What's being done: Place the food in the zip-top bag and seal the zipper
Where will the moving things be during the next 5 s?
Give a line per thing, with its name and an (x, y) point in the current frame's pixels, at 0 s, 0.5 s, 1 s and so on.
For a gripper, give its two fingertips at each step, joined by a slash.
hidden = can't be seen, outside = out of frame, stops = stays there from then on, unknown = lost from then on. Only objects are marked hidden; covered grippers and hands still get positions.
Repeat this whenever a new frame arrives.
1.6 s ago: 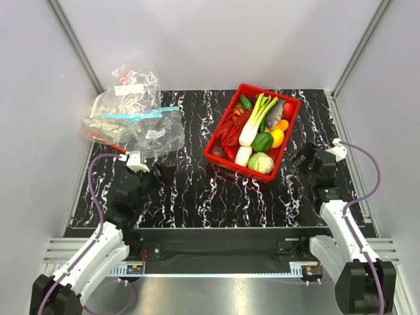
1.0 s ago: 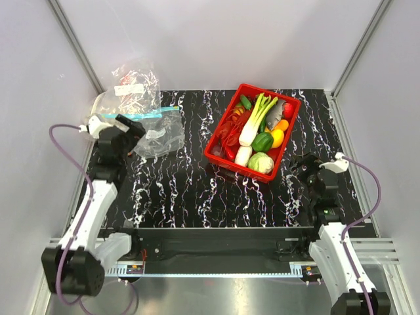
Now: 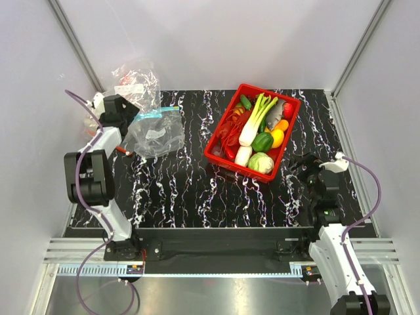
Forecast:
clear zip-top bag with blue zipper: (133, 92) (134, 94) (139, 104) (164, 144) (165, 149) (167, 149) (170, 148) (180, 150) (187, 162) (189, 167) (189, 168)
robot's left gripper: (123, 123)/(133, 109) (123, 105)/(123, 105) (131, 117)/(131, 117) (152, 152)/(152, 152) (154, 161)/(154, 161) (160, 167)/(160, 167) (163, 170)/(166, 166) (162, 160)/(181, 157) (179, 168)/(194, 177) (198, 176)/(203, 182) (196, 178)/(202, 187)
robot's right gripper: (292, 155)/(308, 165) (292, 154)/(308, 164) (275, 157)/(289, 161) (222, 169)/(232, 165) (186, 182)/(196, 175) (180, 169)/(191, 165) (190, 162)/(191, 162) (201, 157)/(201, 157) (210, 164)/(210, 164) stops

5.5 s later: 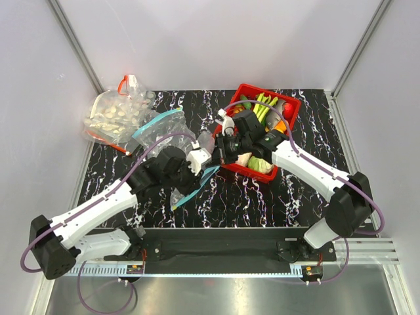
clear zip-top bag with blue zipper: (190, 167) (187, 164) (183, 162) (183, 162) (180, 163) (174, 166) (181, 174) (192, 170) (192, 165) (194, 162) (196, 160)
robot's left gripper: (197, 183)/(200, 186) (191, 180)/(191, 180) (190, 177)/(190, 177) (189, 175)/(189, 175) (174, 161)/(174, 161) (169, 171)/(169, 171) (182, 171)/(182, 171) (186, 167)/(186, 167) (193, 167)/(193, 167) (193, 167)/(193, 167) (182, 162)/(182, 162)
robot's right gripper: (207, 166)/(207, 166) (205, 171)/(215, 169) (195, 176)/(203, 173) (200, 166)/(203, 165) (188, 162)/(188, 162) (188, 172)/(188, 172) (206, 182)/(206, 182) (222, 177)/(226, 177) (205, 172)/(218, 170) (205, 159)/(215, 158) (222, 157)/(222, 157)

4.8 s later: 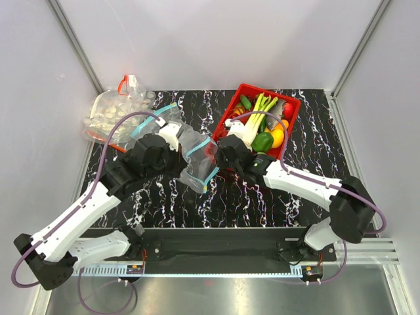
clear zip-top bag with blue zipper: (196, 161) (197, 160) (197, 159) (196, 160) (186, 161) (167, 167) (176, 183) (183, 183) (180, 175) stops
robot's left gripper: (186, 163)/(186, 163) (183, 162)/(183, 162) (184, 159)/(193, 162) (188, 159)/(200, 163) (177, 158)/(177, 158) (156, 158)/(156, 158) (176, 173)/(176, 173) (177, 172)/(177, 172) (179, 166)/(179, 166) (182, 166)/(182, 166) (184, 166)/(184, 166)
robot's right gripper: (216, 156)/(219, 156) (217, 158)/(217, 158) (209, 158)/(209, 158) (208, 159)/(208, 159) (207, 159)/(207, 159) (181, 166)/(181, 166) (202, 183)/(202, 183) (211, 184)/(218, 184) (203, 175)/(217, 173) (218, 155)/(233, 155) (239, 137)/(258, 142)

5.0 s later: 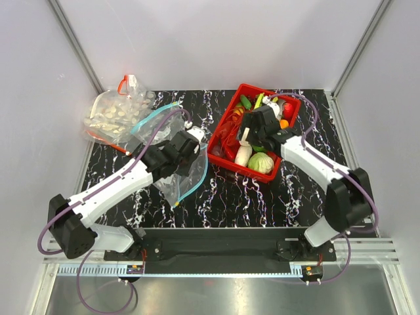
clear zip-top bag with blue zipper: (181, 174) (179, 173) (178, 173) (178, 173) (178, 173) (178, 173) (178, 173) (179, 173) (185, 168) (188, 168) (191, 167)
celery stalk: (255, 120) (255, 120) (249, 127) (241, 136) (241, 136) (241, 136) (243, 136) (243, 140) (232, 137) (224, 132) (220, 135)
robot's left gripper: (184, 166)/(184, 166) (180, 164)/(180, 164) (179, 165)/(179, 165) (179, 165)/(179, 165) (179, 165)/(179, 165) (179, 165)/(179, 165) (180, 166)/(180, 166) (183, 166)/(183, 166) (192, 163)/(192, 163) (196, 163)/(196, 163) (200, 161)/(200, 161)
robot's right gripper: (239, 136)/(258, 141) (243, 134)/(259, 141) (246, 140)/(252, 143) (231, 155)/(251, 157) (234, 127)/(254, 130) (238, 130)/(244, 131) (243, 128)/(246, 129) (241, 131)/(244, 131) (232, 127)/(235, 128) (226, 122)/(229, 123) (223, 125)/(226, 126)

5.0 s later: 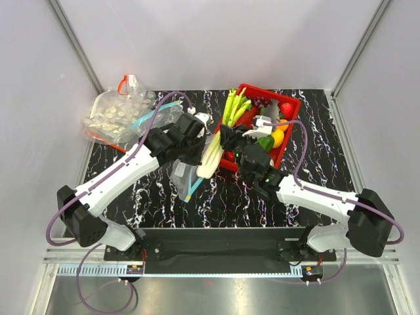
clear zip-top bag with blue zipper: (191, 167) (197, 165) (191, 165) (186, 164) (186, 164) (189, 165) (186, 169) (184, 173) (189, 168) stops
celery stalk: (220, 135) (230, 133) (222, 153) (214, 172) (205, 183) (202, 187) (206, 195) (210, 201) (220, 201) (226, 197) (227, 195)
robot's left gripper: (200, 161)/(200, 161) (205, 160)/(205, 160) (194, 157)/(194, 157) (182, 154)/(182, 154) (195, 160)/(195, 160) (195, 165)/(195, 165) (197, 166)/(197, 166) (199, 169)/(199, 169) (196, 168)/(196, 168) (196, 170)/(196, 170) (196, 171)/(196, 171)
robot's right gripper: (223, 125)/(226, 126) (233, 122)/(236, 123) (228, 122)/(232, 122) (210, 159)/(213, 158) (195, 172)/(198, 172) (194, 177)/(196, 177) (198, 185)/(200, 185) (201, 193)/(204, 191) (211, 192)/(214, 190) (215, 189)/(218, 187) (219, 185)/(222, 183)

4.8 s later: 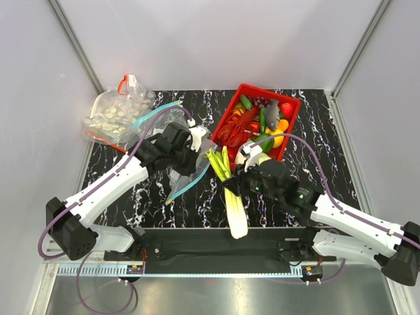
clear zip-top bag with blue zipper: (189, 167) (191, 168) (192, 170) (191, 171) (191, 171) (191, 170) (191, 169) (193, 168) (190, 169) (186, 181) (186, 184)
celery stalk: (230, 194) (220, 198) (214, 203) (213, 202) (215, 195) (216, 193) (214, 191) (208, 183) (205, 180) (208, 194) (209, 198)
robot's left gripper: (195, 171)/(195, 171) (199, 173)/(199, 173) (201, 174)/(201, 174) (199, 171)/(199, 171) (197, 171)/(197, 171) (190, 168)/(190, 168) (191, 169)/(191, 169) (201, 174)/(201, 174) (205, 179)/(205, 179) (203, 193)/(203, 193) (208, 192)/(208, 192)
robot's right gripper: (224, 183)/(226, 181) (211, 191)/(212, 189) (203, 194)/(206, 192) (204, 190)/(207, 189) (206, 185)/(209, 184) (209, 182)/(212, 182) (207, 180)/(210, 180) (198, 168)/(200, 169) (196, 168)/(200, 169) (203, 184)/(214, 185) (213, 194)/(227, 193)

